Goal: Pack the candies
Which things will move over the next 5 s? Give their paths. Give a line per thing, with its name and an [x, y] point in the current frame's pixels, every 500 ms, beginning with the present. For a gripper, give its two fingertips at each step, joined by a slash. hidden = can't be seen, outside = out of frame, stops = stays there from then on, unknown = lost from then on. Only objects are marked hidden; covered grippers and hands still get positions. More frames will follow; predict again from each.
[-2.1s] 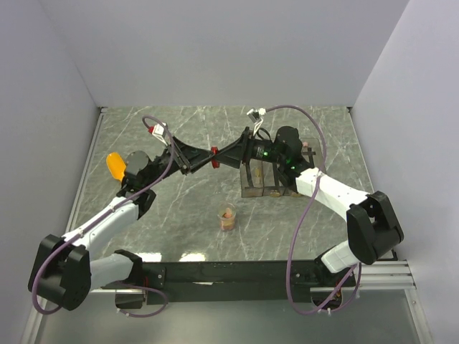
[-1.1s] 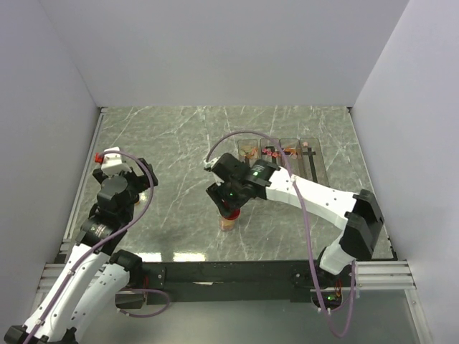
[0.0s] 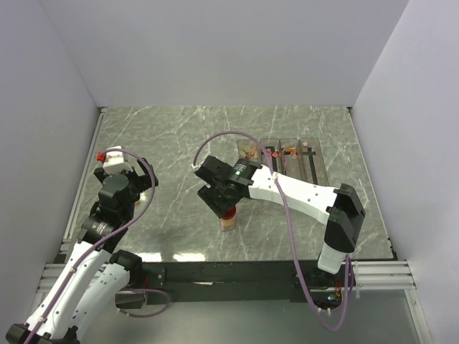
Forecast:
robot's left gripper: [123, 172]/[150, 165] [124, 172]/[151, 166] [124, 172]/[150, 166] [124, 172]/[151, 166] [125, 172]/[152, 166] [125, 172]/[152, 166] [128, 170]/[155, 166] [160, 180]/[182, 181] [183, 213]/[201, 216] [194, 218]/[213, 229] [209, 211]/[225, 230]
robot's right gripper: [219, 213]/[232, 201] [219, 214]/[231, 202] [219, 213]/[232, 202] [220, 211]/[234, 199] [221, 211]/[234, 199] [220, 211]/[233, 200] [217, 212]/[237, 198] [230, 203]/[253, 191] [235, 202]/[256, 193] [237, 197]/[257, 189] [238, 195]/[257, 187]

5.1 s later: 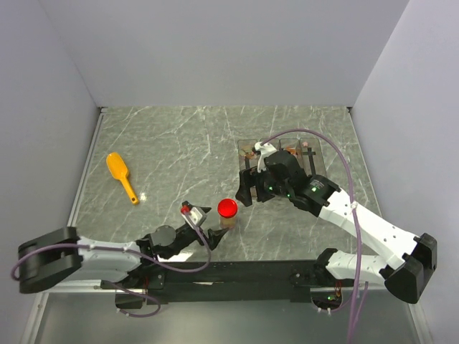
robot's left gripper: [212, 209]/[228, 227] [211, 214]/[227, 232] [212, 216]/[226, 235] [215, 211]/[229, 229] [222, 207]/[235, 226] [225, 212]/[233, 225] stops
robot's right gripper: [237, 195]/[256, 187] [235, 197]/[253, 189] [232, 202]/[245, 197] [232, 208]/[239, 205] [233, 209]/[245, 203] [227, 211]/[241, 198] [222, 216]/[236, 201] [223, 214]/[235, 202] [224, 214]/[237, 204] stops

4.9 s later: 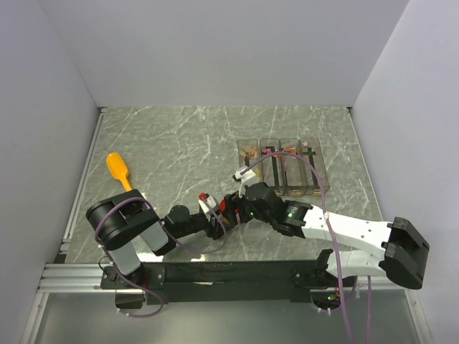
robot's left gripper: [227, 212]/[234, 225] [226, 210]/[233, 222] [226, 210]/[234, 222] [228, 209]/[235, 221] [228, 209]/[236, 221] [228, 208]/[236, 221] [222, 210]/[233, 228] [216, 213]/[228, 231] [215, 212]/[227, 230] [215, 212]/[227, 230] [220, 209]/[232, 227]
robot's right gripper: [223, 213]/[238, 204] [229, 213]/[246, 202] [231, 207]/[243, 200] [233, 208]/[242, 203] [228, 199]/[238, 194] [226, 195]/[234, 191] [232, 198]/[246, 189] [225, 207]/[242, 190] [225, 212]/[240, 196] [229, 209]/[240, 197] [227, 209]/[239, 197]

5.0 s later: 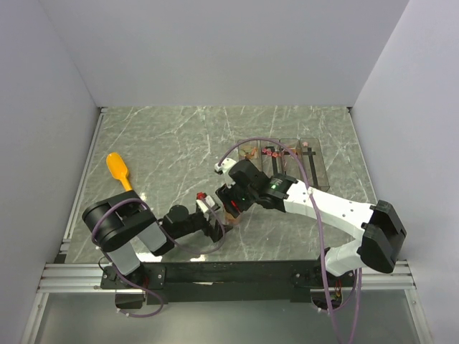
robot's left gripper: [221, 208]/[233, 226] [228, 205]/[239, 222] [231, 210]/[238, 223] stops
robot's right gripper: [227, 209]/[239, 197] [227, 212]/[239, 200] [228, 212]/[239, 200] [228, 213]/[239, 201] [228, 213]/[239, 201] [228, 212]/[241, 200] [227, 214]/[245, 200] [231, 198]/[251, 188] [230, 202]/[242, 196] [237, 199]/[246, 195] [238, 203]/[244, 199]

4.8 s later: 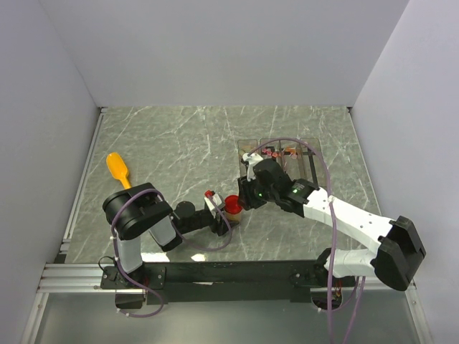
robot's right gripper: [238, 202]/[245, 199] [236, 198]/[242, 195] [235, 198]/[238, 196] [242, 221]/[245, 219] [234, 190]/[241, 186] [230, 196]/[235, 193] [240, 220]/[243, 219] [235, 193]/[243, 189] [231, 195]/[235, 193] [241, 212]/[243, 210] [240, 196]/[247, 193]

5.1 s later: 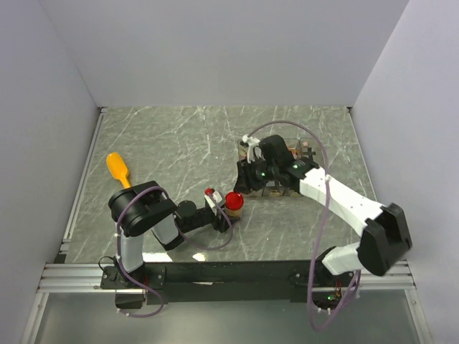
red jar lid: [234, 201] [234, 201] [234, 200] [234, 200] [234, 200] [235, 204] [230, 197] [227, 193] stops
clear jar of candies: [233, 209] [233, 209] [233, 209] [233, 208] [233, 208] [234, 212] [230, 206] [228, 202] stops
robot's left gripper: [232, 205]/[239, 217] [232, 205]/[239, 217] [231, 204]/[239, 216] [231, 204]/[239, 216] [231, 203]/[239, 215] [234, 207]/[241, 220] [228, 203]/[237, 215] [222, 198]/[234, 210] [210, 194]/[227, 208] [177, 158]/[200, 155] [104, 161]/[133, 151]
robot's right gripper: [235, 190]/[242, 186] [230, 194]/[234, 191] [240, 221]/[241, 220] [236, 191]/[242, 187] [229, 193]/[234, 190] [238, 198]/[240, 197] [232, 220]/[233, 220] [255, 230]/[259, 229] [254, 217]/[274, 208] [275, 175]/[299, 176] [325, 156]/[349, 167]

